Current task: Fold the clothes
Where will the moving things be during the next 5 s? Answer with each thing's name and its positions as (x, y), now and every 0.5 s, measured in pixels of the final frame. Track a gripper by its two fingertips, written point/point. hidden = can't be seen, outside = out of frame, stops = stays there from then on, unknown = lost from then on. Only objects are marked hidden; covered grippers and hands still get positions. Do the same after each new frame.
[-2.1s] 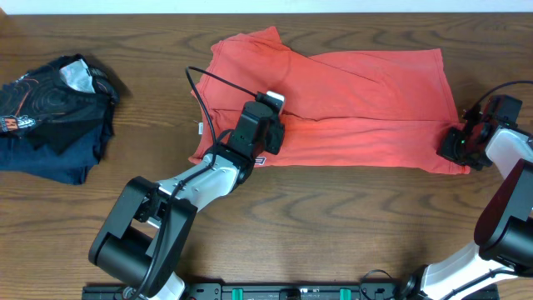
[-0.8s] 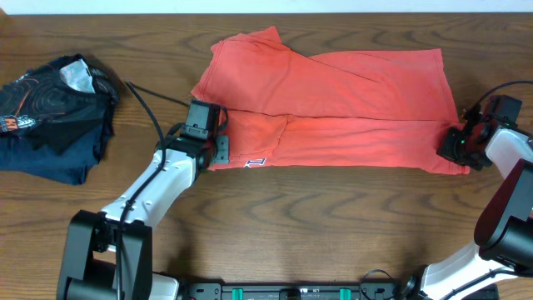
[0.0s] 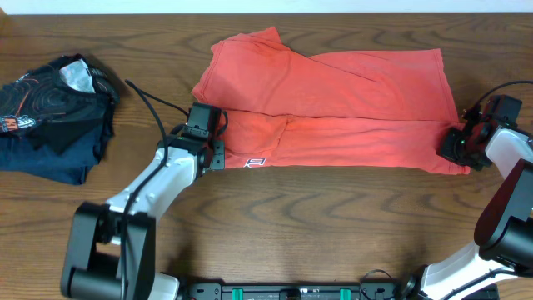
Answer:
red t-shirt: (322, 107) (318, 109) (312, 114) (313, 121) (315, 125) (315, 125) (315, 126) (313, 138) (311, 150) stops
robot's left gripper: (199, 156)/(209, 156) (188, 156)/(189, 156) (167, 164)/(168, 164) (163, 192)/(164, 192) (166, 182)/(167, 181) (198, 154)/(199, 153) (215, 165)/(216, 165) (211, 200)/(212, 200) (209, 198)/(215, 196) (234, 193)/(246, 197) (239, 199)/(251, 205)
robot's right gripper: (446, 152)/(446, 152) (446, 152)/(446, 152) (445, 154)/(445, 154) (444, 168)/(444, 168) (446, 183)/(446, 183) (449, 172)/(449, 172) (449, 171)/(449, 171) (449, 187)/(449, 187) (450, 192)/(450, 192) stops

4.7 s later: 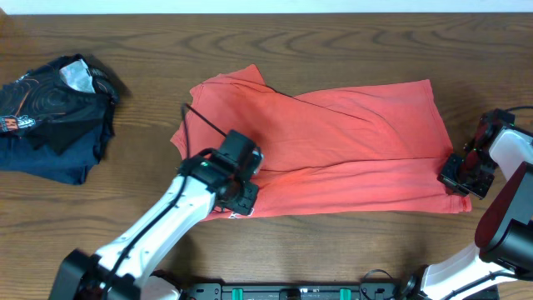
robot's left gripper: (237, 197)/(249, 202) (243, 198)/(254, 204) (248, 194)/(249, 195) (271, 172)/(271, 173) (260, 166)/(279, 173) (246, 165)/(249, 166) (218, 166)/(222, 166) (217, 192)/(221, 192) (216, 202)/(219, 202) (212, 209)/(215, 208) (195, 151)/(220, 149)
robot's right gripper: (450, 192)/(450, 192) (450, 192)/(450, 192) (450, 192)/(450, 192) (450, 192)/(450, 192) (450, 192)/(450, 192) (450, 192)/(450, 192) (450, 191)/(450, 191) (449, 193)/(449, 193) (447, 202)/(447, 202) (448, 208)/(448, 208) (457, 158)/(468, 165)

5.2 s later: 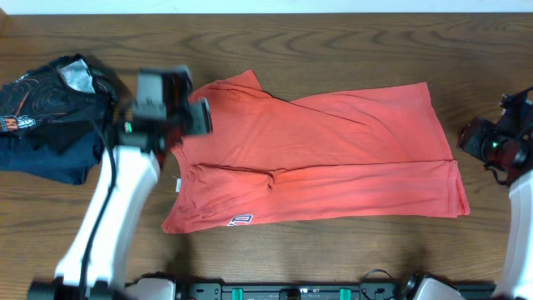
robot's left gripper: (182, 114)/(208, 111) (199, 70)/(218, 66) (219, 81)/(234, 76) (215, 86)/(231, 80) (219, 90)/(234, 83) (227, 92)/(239, 87) (233, 87)/(234, 87) (231, 84)/(232, 84) (229, 80)/(235, 78) (224, 86)/(233, 83) (226, 84)/(235, 81)
robot's right gripper: (461, 131)/(481, 141) (456, 134)/(475, 143) (456, 137)/(474, 145) (457, 137)/(475, 146) (456, 138)/(474, 147) (456, 139)/(473, 148) (459, 140)/(473, 147) (439, 144)/(453, 152) (430, 147)/(443, 153) stops

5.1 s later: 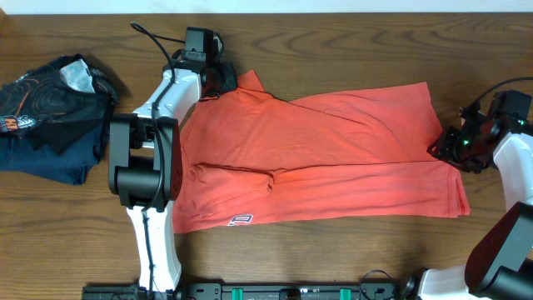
red t-shirt: (309, 155) (309, 155) (309, 155) (309, 155) (309, 155) (309, 155) (310, 155) (311, 157) (313, 163) (315, 173) (316, 176)
robot's left gripper: (226, 83)/(235, 80) (230, 84)/(231, 83) (232, 72)/(233, 71) (230, 70)/(231, 70) (229, 76)/(229, 76) (226, 78)/(227, 78) (226, 79)/(227, 78) (226, 83)/(226, 83) (220, 107)/(221, 107) (213, 148)/(214, 148) (212, 160)/(213, 160)
robot's right gripper: (429, 149)/(442, 156) (430, 148)/(442, 155) (437, 119)/(455, 127) (431, 81)/(451, 85) (415, 88)/(435, 93) (421, 89)/(427, 91) (426, 91)/(426, 91) (455, 85)/(455, 85) (456, 112)/(456, 112) (457, 137)/(457, 137) (461, 158)/(461, 158)

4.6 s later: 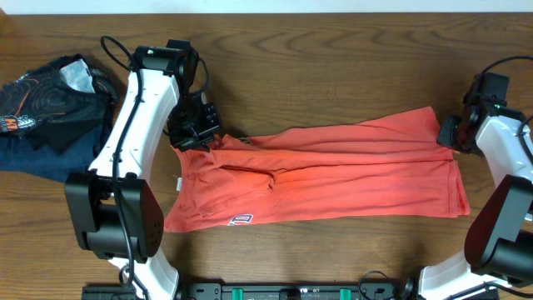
robot's left gripper: (213, 151)/(213, 151) (214, 166)/(215, 166) (215, 194)/(216, 194) stops
robot's right gripper: (457, 142)/(457, 142) (463, 160)/(463, 160) (458, 170)/(458, 170) (446, 171)/(454, 174) (445, 155)/(454, 160) (439, 157)/(448, 161) (438, 157)/(447, 161) (435, 161)/(443, 164) (437, 162)/(437, 162) (439, 167)/(439, 167) (439, 170)/(440, 170)

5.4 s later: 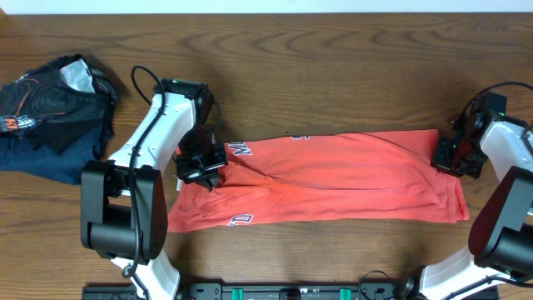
robot's right gripper: (441, 169)/(441, 169) (442, 166)/(444, 167) (441, 167)/(444, 168) (441, 170)/(443, 171) (442, 171)/(442, 171) (456, 158)/(457, 159) (458, 166)/(459, 166) (456, 167)/(468, 173) (443, 168)/(456, 174) (447, 180)/(447, 180) (463, 203)/(463, 203)

